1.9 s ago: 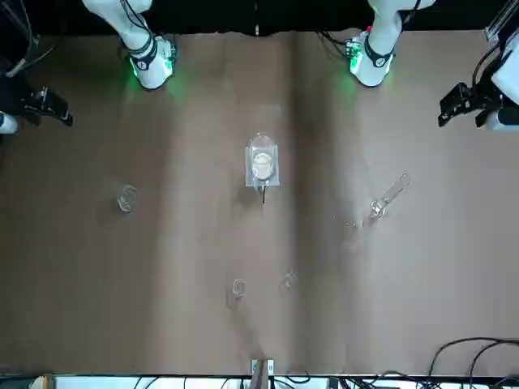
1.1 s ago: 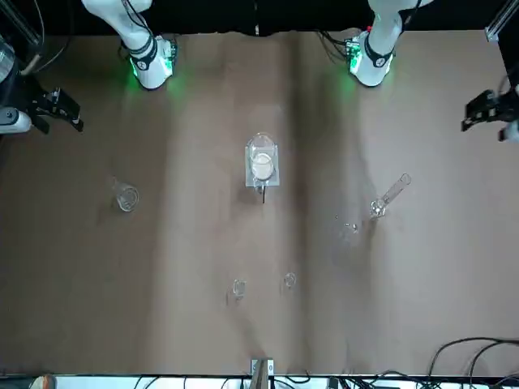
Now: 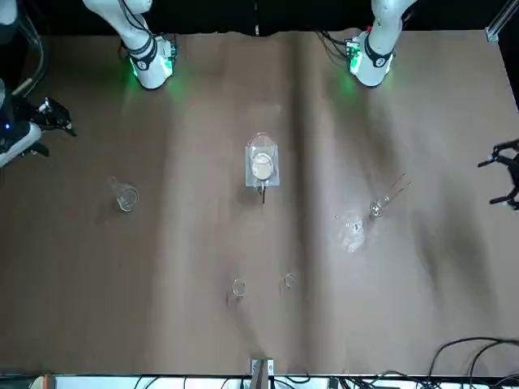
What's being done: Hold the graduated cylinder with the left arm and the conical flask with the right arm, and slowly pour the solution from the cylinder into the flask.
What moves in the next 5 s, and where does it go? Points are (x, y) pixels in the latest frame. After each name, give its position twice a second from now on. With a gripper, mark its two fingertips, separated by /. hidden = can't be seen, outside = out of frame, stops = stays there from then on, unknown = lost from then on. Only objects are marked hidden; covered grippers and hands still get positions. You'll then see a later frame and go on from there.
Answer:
left gripper: (76, 135)/(48, 155) (67, 131)/(54, 168) (73, 138)/(72, 176) (85, 151)/(86, 184) (96, 161)/(95, 192) (107, 165)/(105, 195) (111, 168)/(110, 195) (116, 170)/(114, 195) (118, 174)/(116, 193) (119, 177)/(118, 192) (116, 180)/(115, 195)
right gripper: (478, 165)/(490, 202) (447, 188)/(454, 223) (412, 188)/(416, 220) (406, 177)/(403, 209) (398, 178)/(396, 208) (390, 179)/(388, 209) (389, 181)/(388, 204) (388, 183)/(387, 199) (389, 185)/(388, 197) stops

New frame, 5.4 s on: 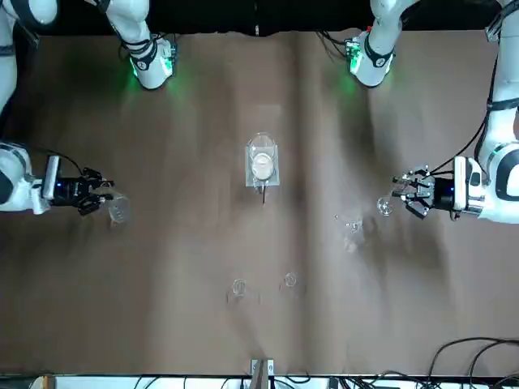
glass graduated cylinder: (400, 190) (390, 184) (378, 176) (362, 166) (347, 156) (333, 147) (322, 142) (312, 143) (308, 146) stops
glass conical flask: (115, 205) (115, 197) (120, 185) (138, 164) (159, 143) (175, 131) (181, 121) (192, 109) (202, 106) (202, 106) (196, 112)
left gripper: (114, 183)/(113, 198) (116, 175)/(116, 191) (125, 164)/(127, 182) (149, 147)/(149, 167) (175, 131)/(174, 151) (196, 121)/(195, 137) (206, 115)/(205, 126) (217, 107)/(216, 118) (225, 106)/(224, 116) (226, 107)/(225, 118) (220, 113)/(219, 124)
right gripper: (393, 180)/(392, 194) (384, 172)/(383, 188) (372, 163)/(371, 180) (356, 153)/(355, 171) (340, 145)/(338, 162) (324, 138)/(321, 153) (312, 136)/(310, 148) (302, 140)/(300, 151) (298, 145)/(297, 155) stops

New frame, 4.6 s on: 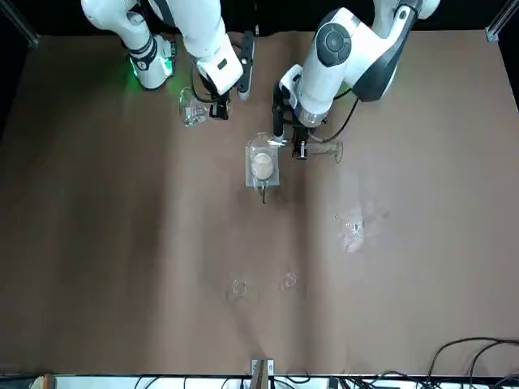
glass conical flask: (202, 106) (195, 113) (184, 121) (184, 121) (184, 121) (185, 121) (185, 121) (185, 121) (186, 121) (187, 120) (194, 116)
left gripper: (225, 108)/(225, 118) (218, 115)/(218, 125) (209, 123)/(208, 134) (209, 123)/(208, 134) (209, 123)/(209, 134) (210, 123)/(209, 134) (210, 123)/(209, 134) (210, 123)/(209, 134) (211, 123)/(210, 134) (212, 122)/(211, 133) (218, 118)/(217, 128)
right gripper: (296, 148)/(296, 158) (297, 148)/(297, 159) (294, 152)/(294, 161) (295, 149)/(295, 158) (292, 143)/(292, 153) (290, 141)/(290, 150) (291, 140)/(291, 149) (292, 139)/(292, 148) (291, 139)/(291, 149) (292, 142)/(292, 152) (295, 150)/(294, 161)

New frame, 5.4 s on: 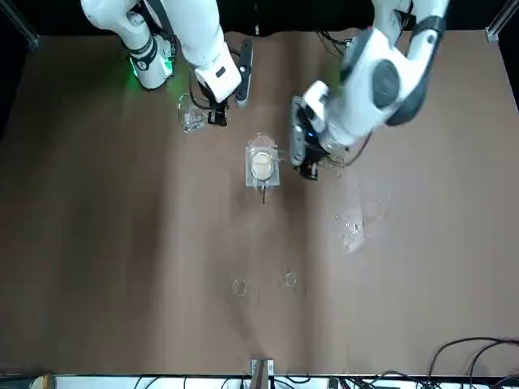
glass graduated cylinder: (308, 160) (349, 174) (386, 187) (406, 194) (410, 197) (409, 200) (406, 201) stops
glass conical flask: (200, 113) (208, 119) (218, 127) (225, 134) (229, 138) (233, 140) (234, 140) (236, 140) (233, 141) (230, 142) (219, 144)
left gripper: (223, 115)/(222, 125) (230, 122)/(229, 131) (239, 131)/(238, 139) (246, 139)/(244, 147) (249, 142)/(247, 151) (252, 144)/(249, 152) (254, 144)/(251, 152) (255, 144)/(252, 152) (253, 145)/(251, 153) (251, 146)/(249, 154) (241, 147)/(239, 156)
right gripper: (297, 156)/(295, 169) (336, 164)/(335, 181) (379, 175)/(378, 192) (403, 181)/(403, 196) (410, 184)/(410, 199) (409, 189)/(409, 202) (405, 191)/(406, 204) (402, 194)/(402, 207) (416, 187)/(418, 208) (432, 179)/(436, 209) (454, 161)/(459, 197)

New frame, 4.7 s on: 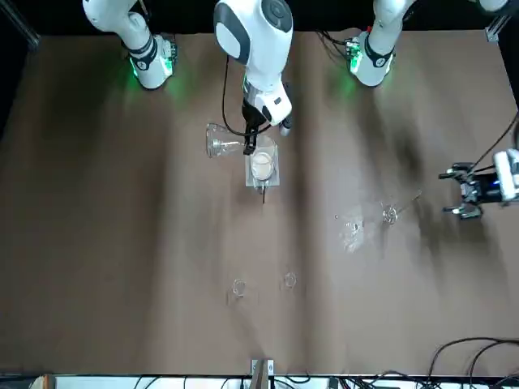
glass conical flask: (229, 142) (210, 146) (172, 167) (123, 197) (99, 206) (105, 199) (120, 190) (124, 193) stops
left gripper: (250, 146)/(248, 154) (233, 149)/(232, 158) (194, 164)/(192, 177) (142, 184)/(142, 202) (112, 185)/(111, 203) (110, 179)/(110, 196) (117, 175)/(118, 190) (121, 177)/(121, 191) (118, 177)/(119, 191) (102, 174)/(102, 196) (85, 171)/(85, 201)
right gripper: (440, 176)/(444, 209) (467, 147)/(473, 187) (457, 129)/(470, 168) (428, 115)/(452, 151) (414, 113)/(441, 129) (413, 116)/(441, 124) (418, 125)/(448, 131) (419, 130)/(451, 136) (431, 135)/(468, 137) (428, 132)/(465, 135) (425, 130)/(461, 134)

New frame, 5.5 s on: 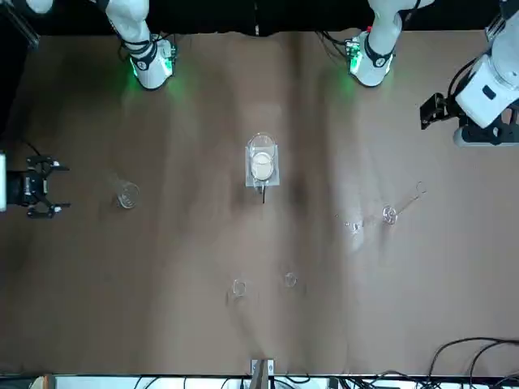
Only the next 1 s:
left gripper: (69, 169)/(70, 205) (77, 163)/(71, 204) (96, 160)/(75, 191)

